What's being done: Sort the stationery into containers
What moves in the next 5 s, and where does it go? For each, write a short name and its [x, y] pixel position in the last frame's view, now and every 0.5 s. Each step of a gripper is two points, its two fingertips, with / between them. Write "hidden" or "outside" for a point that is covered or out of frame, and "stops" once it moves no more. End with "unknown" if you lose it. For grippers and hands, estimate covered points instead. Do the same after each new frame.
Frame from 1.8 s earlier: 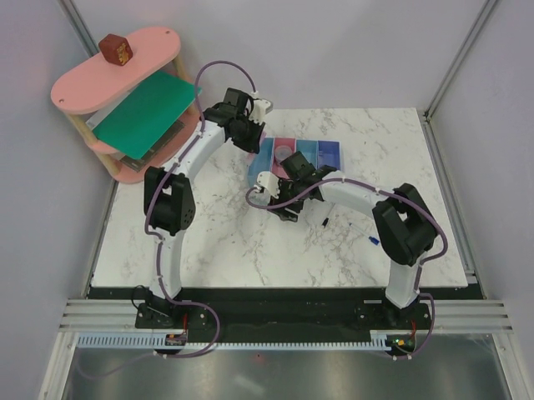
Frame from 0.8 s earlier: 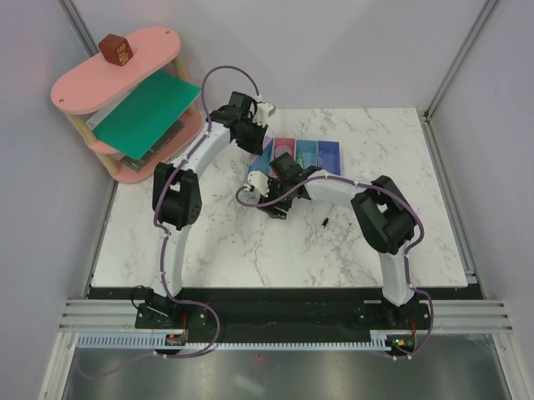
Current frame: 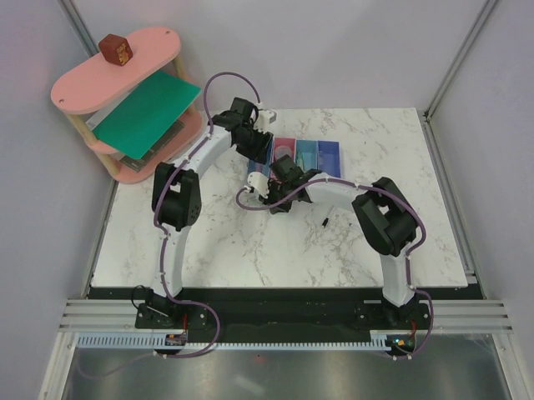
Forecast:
green highlighter: hidden hidden hidden hidden [302, 193] hidden [288, 195] [273, 168] [265, 153] hidden [264, 163]
robot's left gripper: [255, 156]/[265, 162] [234, 161]/[246, 173] [252, 186]/[257, 200] [280, 188]/[279, 205] [284, 192]/[283, 202] [283, 195]/[283, 198] [272, 203]/[273, 206] [252, 162]/[255, 163] [259, 166]/[261, 167] [260, 165]/[268, 168] [259, 145]/[268, 150]
robot's right gripper: [273, 209]/[273, 208] [291, 203]/[291, 202] [318, 194]/[318, 193] [306, 193]/[306, 192] [296, 190]/[296, 189] [299, 199]/[292, 175] [310, 212]/[313, 182] [325, 219]/[340, 191] [321, 224]/[341, 205] [314, 222]/[335, 211] [319, 219]/[330, 214]

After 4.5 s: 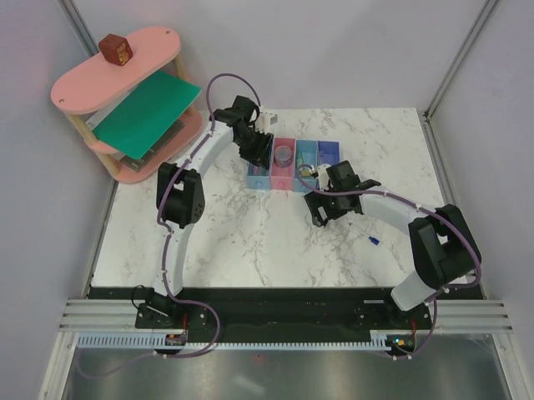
white marker with black cap: [330, 214] [330, 214] [328, 217] hidden [325, 166] [323, 165] stops
white marker with blue cap: [365, 233] [365, 233] [365, 233] [365, 233] [365, 233] [364, 231] [364, 225] [364, 219] [363, 213] [362, 205] [341, 137]
robot's left gripper: [260, 165]/[268, 168] [259, 145]/[268, 150] [253, 148]/[262, 154] [246, 173]/[255, 179] [244, 177]/[252, 183] [246, 177]/[254, 183] [252, 159]/[261, 165] [258, 168]/[267, 174] [262, 178]/[270, 184] [257, 183]/[265, 190] [253, 181]/[262, 188]
robot's right gripper: [314, 222]/[335, 211] [319, 219]/[330, 214] [331, 219]/[331, 219] [331, 172]/[331, 172] [325, 160]/[325, 160] [324, 160]/[343, 150] [357, 214]/[368, 196] [363, 249]/[369, 233] [368, 238]/[368, 238] [365, 213]/[365, 213] [342, 141]/[342, 141]

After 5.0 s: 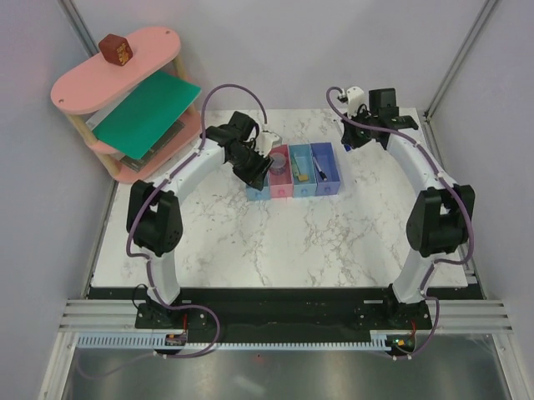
white marker with blue cap: [342, 136] [326, 144] [325, 159] [327, 165] [328, 167] stops
robot's left gripper: [253, 181]/[262, 188] [248, 190]/[256, 199] [241, 198]/[248, 207] [241, 196]/[249, 205] [241, 195]/[249, 204] [242, 194]/[250, 203] [242, 194]/[250, 203] [243, 185]/[252, 194] stops
robot's right gripper: [344, 141]/[344, 141] [324, 152]/[324, 152] [324, 168]/[325, 167] [324, 173]/[326, 172] [325, 177]/[327, 176] [324, 179]/[326, 178] [322, 183]/[330, 178] [318, 170]/[330, 163] [313, 170]/[325, 163] [313, 170]/[325, 163] [313, 165]/[334, 152]

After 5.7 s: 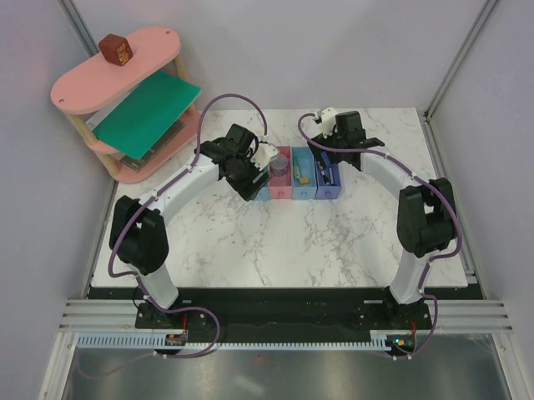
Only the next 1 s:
robot's right gripper: [318, 161]/[339, 148] [319, 172]/[340, 160] [322, 175]/[342, 159]

